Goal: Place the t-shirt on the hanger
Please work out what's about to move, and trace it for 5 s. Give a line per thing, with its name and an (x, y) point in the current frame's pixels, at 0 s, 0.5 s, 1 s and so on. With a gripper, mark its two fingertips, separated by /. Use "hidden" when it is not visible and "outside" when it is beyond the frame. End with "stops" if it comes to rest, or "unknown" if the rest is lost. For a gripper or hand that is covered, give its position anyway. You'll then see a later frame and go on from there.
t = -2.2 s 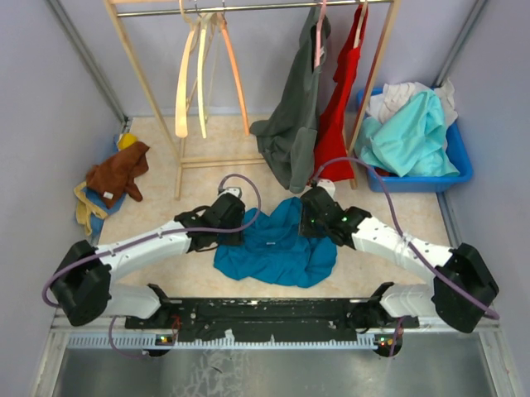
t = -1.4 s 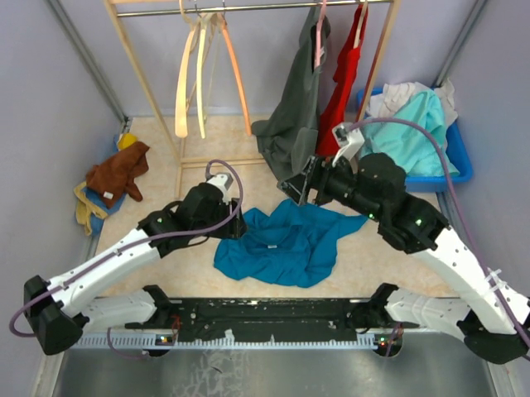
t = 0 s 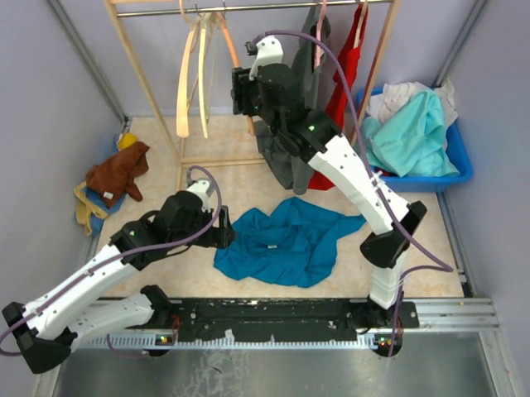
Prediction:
orange wavy hanger: (237, 70) (243, 67) (246, 63) (260, 64) (274, 68) (291, 70) (285, 69) (279, 68) (279, 66) (283, 69) (297, 98)
robot's right gripper: (231, 93)/(250, 89) (239, 85)/(255, 81) (243, 72)/(260, 68) (252, 66)/(269, 61) (268, 80)/(284, 75) (268, 73)/(297, 67) (271, 76)/(290, 71) (279, 72)/(283, 71) (284, 59)/(288, 58) (284, 56)/(287, 55) (309, 92)/(312, 91)

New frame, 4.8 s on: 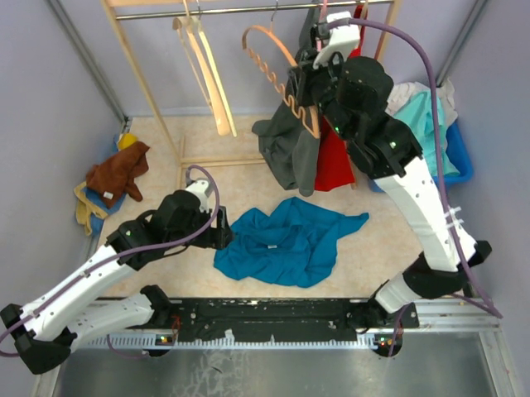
orange wavy hanger: (286, 77) (311, 125) (332, 188) (337, 224) (333, 246) (322, 249) (318, 244) (316, 243) (317, 245) (315, 249) (309, 250)
robot's left gripper: (210, 231)/(233, 236) (213, 232)/(236, 236) (223, 240)/(245, 243) (230, 245)/(246, 248) (242, 240)/(242, 240) (244, 237)/(244, 237) (244, 237)/(244, 237) (239, 236)/(250, 238) (241, 239)/(250, 241) (244, 241)/(244, 241) (252, 225)/(252, 225)
robot's right gripper: (291, 69)/(294, 68) (328, 117)/(332, 116) (351, 183)/(354, 181) (363, 218)/(366, 217) (352, 241)/(354, 240) (340, 239)/(342, 237) (332, 235)/(334, 234) (331, 234)/(333, 232) (332, 235)/(334, 234) (331, 240)/(333, 238) (323, 241)/(324, 240)

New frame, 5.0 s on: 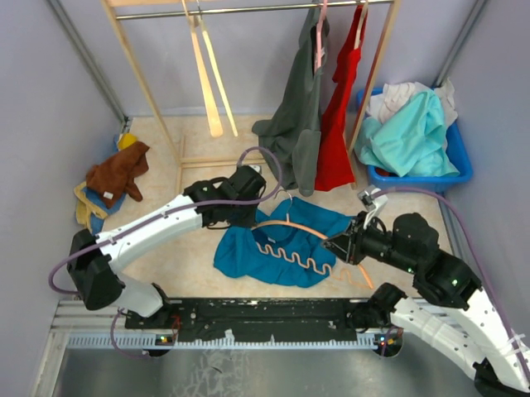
orange wavy hanger: (309, 251) (309, 246) (310, 245) (305, 241) (309, 232) (310, 228) (310, 233) (313, 242) (305, 236) (301, 230) (302, 223)
robot's left gripper: (252, 224)/(252, 224) (252, 220)/(252, 220) (251, 222)/(251, 222) (245, 223)/(245, 223) (244, 226)/(244, 226) (244, 230)/(244, 230) (241, 228)/(241, 228) (239, 228)/(239, 228) (240, 223)/(240, 223) (244, 209)/(244, 209) (250, 192)/(250, 192)
robot's right gripper: (321, 241)/(323, 240) (322, 237)/(324, 235) (323, 235)/(325, 233) (319, 230)/(321, 228) (321, 223)/(323, 221) (325, 214)/(327, 212) (331, 222)/(333, 220) (334, 233)/(335, 231) (320, 227)/(322, 225) (313, 220)/(315, 218) (317, 215)/(319, 213)

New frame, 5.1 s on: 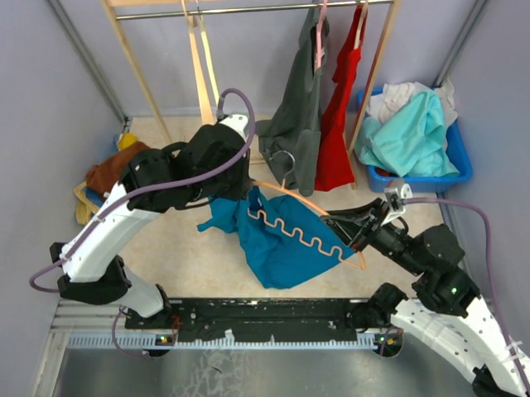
teal t-shirt: (275, 235) (274, 235) (272, 235) (264, 232) (249, 230) (250, 228) (251, 225) (240, 228) (231, 232) (230, 234) (229, 236)
orange wavy hanger: (302, 221) (302, 221) (302, 222) (296, 220) (289, 221) (300, 219) (310, 215) (297, 219) (293, 230) (294, 237) (293, 237)
robot's left gripper: (250, 185)/(250, 185) (249, 194)/(249, 194) (251, 190)/(251, 190) (262, 193)/(262, 193) (274, 189)/(274, 189) (275, 189)/(275, 189) (277, 195)/(277, 195) (286, 205)/(287, 205) (275, 199)/(284, 205) (268, 194)/(282, 207) (263, 189)/(283, 210)
robot's right gripper: (321, 214)/(323, 212) (331, 213)/(333, 211) (322, 215)/(323, 213) (311, 211)/(312, 209) (305, 214)/(306, 212) (320, 211)/(322, 209) (331, 212)/(332, 209) (314, 213)/(316, 210) (309, 221)/(310, 219) (315, 232)/(315, 230) (314, 232)/(314, 230)

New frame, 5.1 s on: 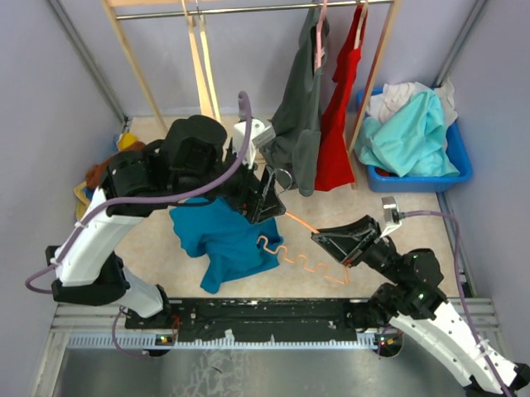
teal t-shirt: (229, 236) (227, 237) (226, 238) (227, 239) (227, 239) (227, 239) (229, 238) (231, 237) (233, 234) (236, 230) (237, 228)
orange wavy hanger: (293, 237) (290, 237) (292, 239) (293, 241) (293, 243) (292, 243) (293, 239) (293, 235) (298, 227) (304, 218) (307, 215)
robot's left gripper: (263, 189)/(284, 210) (251, 184)/(273, 204) (242, 194)/(260, 211) (256, 207)/(267, 220) (268, 213)/(273, 219) (273, 216)/(275, 219) (272, 214)/(272, 214) (270, 209)/(270, 209) (270, 199)/(270, 199) (275, 187)/(275, 187) (278, 183)/(278, 183)
robot's right gripper: (313, 232)/(313, 230) (306, 232)/(306, 230) (311, 235)/(312, 233) (312, 237)/(312, 235) (312, 238)/(312, 236) (309, 238)/(310, 236) (310, 234)/(311, 229) (324, 217)/(332, 210) (306, 234)/(317, 236) (283, 239)/(288, 242) (270, 231)/(278, 235)

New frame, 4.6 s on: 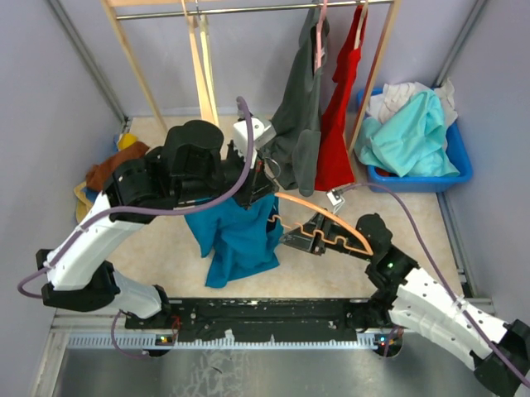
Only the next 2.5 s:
teal t-shirt: (237, 229) (237, 228) (238, 227) (240, 228) (243, 228) (249, 223)
orange wavy hanger: (306, 216) (308, 215) (309, 214) (302, 220) (289, 218) (277, 210)
robot's left gripper: (277, 186)/(277, 186) (279, 186)/(279, 186) (281, 183)/(281, 183) (276, 190)/(276, 190) (261, 187)/(261, 187) (248, 179)/(248, 179)
robot's right gripper: (280, 237)/(284, 240) (269, 226)/(277, 230) (275, 216)/(280, 218) (291, 216)/(291, 216) (304, 222)/(304, 222) (315, 224)/(315, 224)

